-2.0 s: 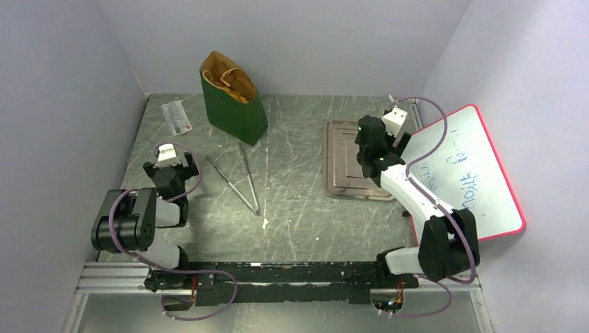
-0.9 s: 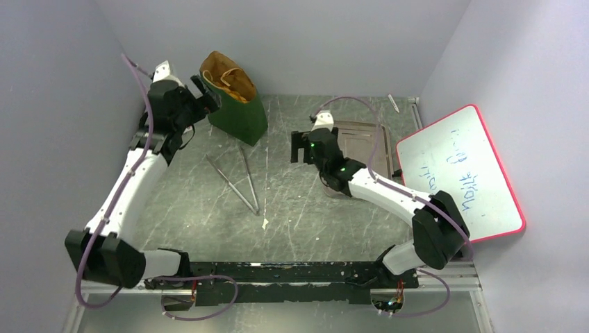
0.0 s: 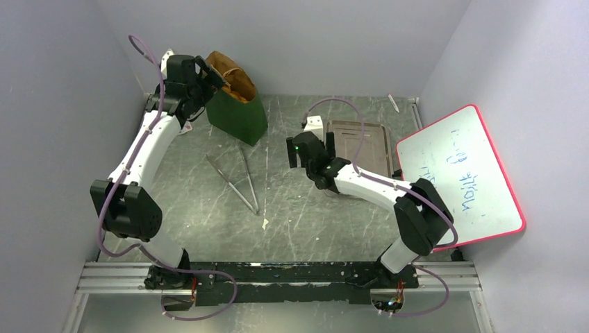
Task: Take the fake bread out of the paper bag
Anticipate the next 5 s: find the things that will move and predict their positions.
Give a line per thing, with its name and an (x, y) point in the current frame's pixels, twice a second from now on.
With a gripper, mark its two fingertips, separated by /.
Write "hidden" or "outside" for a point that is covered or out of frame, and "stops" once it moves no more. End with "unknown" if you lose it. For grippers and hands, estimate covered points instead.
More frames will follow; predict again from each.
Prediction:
green paper bag: (234, 99) (234, 99) (234, 99) (234, 99) (233, 100) (231, 102) (223, 100) (211, 93) (204, 87) (198, 86) (195, 101)
orange fake bread: (236, 102) (236, 102) (236, 102) (236, 102) (235, 102) (231, 101) (222, 98) (211, 91) (203, 85) (197, 85) (194, 97)
metal tongs: (238, 182) (238, 182) (238, 182) (238, 182) (238, 182) (236, 183) (230, 187) stops
metal tray: (359, 160) (359, 160) (359, 160) (359, 160) (359, 160) (358, 160) (357, 160) (348, 157) (320, 145) (318, 143) (321, 139)
robot's left gripper: (206, 100)/(226, 80) (207, 121)/(228, 101) (219, 112)/(240, 92) (222, 105)/(242, 85) (226, 105)/(231, 100) (217, 103)/(219, 101) (211, 93)/(214, 92) (201, 83)/(203, 82) (191, 77)/(194, 76) (184, 79)/(187, 78) (179, 90)/(183, 89)
robot's right gripper: (297, 153)/(324, 150) (298, 149)/(325, 146) (298, 143)/(326, 140) (301, 141)/(329, 139) (309, 140)/(336, 140) (314, 144)/(339, 145) (314, 152)/(330, 152) (315, 149)/(317, 149) (289, 139)/(291, 139) (290, 135)/(291, 135) (298, 125)/(299, 127)

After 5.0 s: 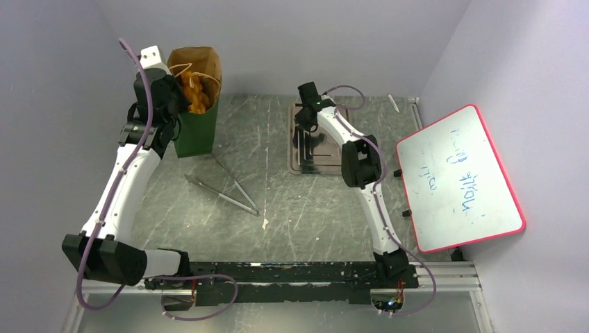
green paper bag: (195, 102) (192, 103) (189, 109) (184, 120) (183, 126) (182, 131) (178, 135) (174, 139) stops
orange fake bread: (194, 98) (192, 100) (189, 106) (184, 116) (183, 123) (182, 126) (177, 130) (173, 133) stops
metal tray: (321, 139) (322, 139) (321, 137) (317, 134) (312, 132) (310, 134) (308, 134) (308, 134) (310, 134) (313, 133) (316, 130)
robot's left gripper: (179, 90)/(182, 89) (174, 89)/(178, 88) (173, 99)/(176, 98) (165, 109)/(169, 107) (165, 116)/(168, 115) (164, 118)/(167, 117) (161, 125)/(164, 123) (157, 125)/(160, 123) (154, 128)/(157, 127) stops
robot's right gripper: (298, 125)/(300, 127) (328, 127)/(344, 133) (348, 147)/(364, 151) (351, 148)/(353, 149) (338, 151)/(340, 153) (337, 157)/(338, 160) (332, 161)/(333, 164) (311, 145)/(324, 150) (278, 159)/(292, 153) (280, 161)/(289, 155) (276, 149)/(281, 147)

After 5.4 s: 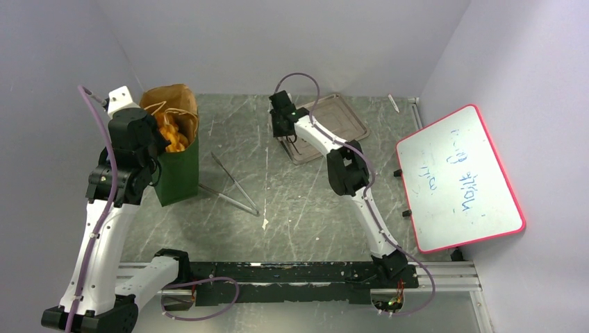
green paper bag: (172, 143) (175, 148) (173, 152) (172, 155) (173, 155) (174, 155) (174, 155) (179, 159) (189, 162) (205, 165) (211, 167)
orange fake bread: (171, 138) (174, 143) (171, 146) (171, 150) (172, 150) (173, 150) (173, 150) (179, 152) (186, 153) hidden hidden
metal tongs: (227, 188) (227, 188) (227, 188) (227, 188) (227, 188) (227, 188) (227, 187) (238, 186) (262, 184) (288, 178) (297, 177)
robot's left gripper: (154, 132)/(158, 130) (157, 137)/(160, 135) (154, 141)/(157, 139) (154, 144)/(157, 142) (154, 144)/(158, 142) (155, 144)/(158, 142) (155, 144)/(159, 142) (159, 148)/(163, 147) (174, 147)/(177, 146) (215, 144)/(218, 144) (228, 171)/(231, 171)
robot's right gripper: (277, 135)/(281, 135) (269, 144)/(285, 140) (246, 178)/(262, 166) (233, 200)/(252, 182) (227, 201)/(245, 182) (229, 207)/(246, 188) (225, 201)/(238, 186) (234, 195)/(239, 190) (264, 193)/(270, 190) (288, 185)/(295, 183) (306, 185)/(313, 183)

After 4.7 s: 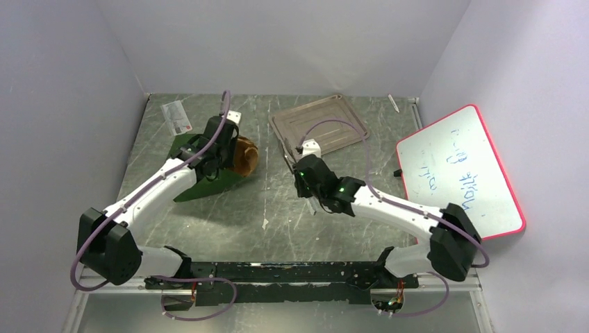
metal tongs: (298, 176) (296, 178) (293, 180) (291, 182) (289, 184) (287, 186) (284, 188) (282, 190) (280, 192) (277, 194) (275, 196)
robot's left gripper: (226, 155)/(229, 156) (227, 173)/(230, 174) (227, 175)/(230, 175) (230, 177)/(233, 177) (224, 183)/(227, 183) (224, 185)/(228, 185) (226, 186)/(229, 186) (227, 187)/(230, 187) (228, 183)/(231, 182) stops
robot's right gripper: (297, 183)/(304, 181) (300, 192)/(307, 189) (282, 212)/(288, 209) (272, 222)/(278, 218) (263, 215)/(269, 213) (263, 213)/(270, 213) (258, 213)/(265, 215) (249, 208)/(256, 212) (260, 205)/(266, 207) (266, 208)/(272, 211) (259, 210)/(267, 214)

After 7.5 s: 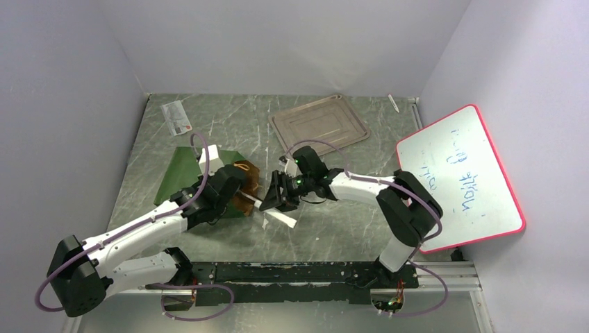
green paper bag: (206, 183) (207, 183) (207, 184) (207, 185) (207, 186) (208, 186) (208, 187) (206, 189) (205, 194) stops
metal tongs: (263, 206) (260, 210) (257, 213) (259, 214) (260, 215) (259, 216) (259, 216) (256, 222) (255, 227) (261, 228) (270, 223)
robot's left gripper: (227, 182)/(230, 181) (227, 181)/(230, 180) (228, 181)/(231, 180) (232, 182)/(235, 181) (229, 185)/(232, 184) (230, 188)/(233, 187) (230, 189)/(234, 189) (229, 191)/(232, 190) (225, 196)/(228, 196) (228, 195)/(230, 195) (232, 188)/(235, 188)
robot's right gripper: (260, 208)/(270, 212) (256, 204)/(260, 206) (259, 207)/(265, 209) (264, 206)/(282, 205) (271, 189)/(292, 181) (264, 213)/(284, 202) (263, 231)/(282, 218) (251, 228)/(265, 216) (253, 227)/(255, 225) (260, 230)/(263, 228) (271, 227)/(275, 224)

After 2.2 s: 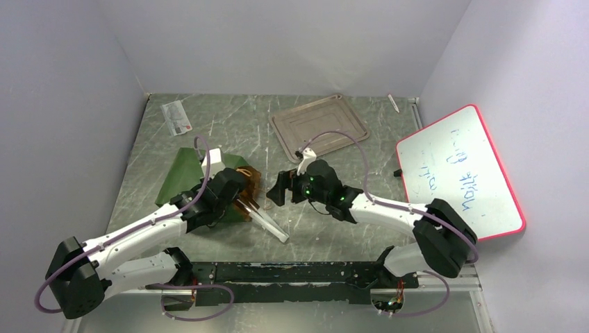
orange fake bread: hidden hidden hidden hidden hidden (233, 196) (239, 195) (247, 193) (255, 191) (272, 183) (283, 167)
metal tongs: (259, 216) (259, 216) (258, 217) (255, 225) (257, 228) (264, 227) (273, 221) (282, 218) (291, 216) (303, 205) (308, 189)
robot's right gripper: (268, 193)/(288, 187) (263, 225)/(281, 212) (258, 229)/(275, 216) (250, 228)/(259, 220) (254, 228)/(257, 226) (264, 228)/(267, 226) (275, 226)/(279, 224) (285, 224)/(289, 221) (294, 223)/(299, 220) (306, 212)/(312, 209) (316, 171)/(322, 171)

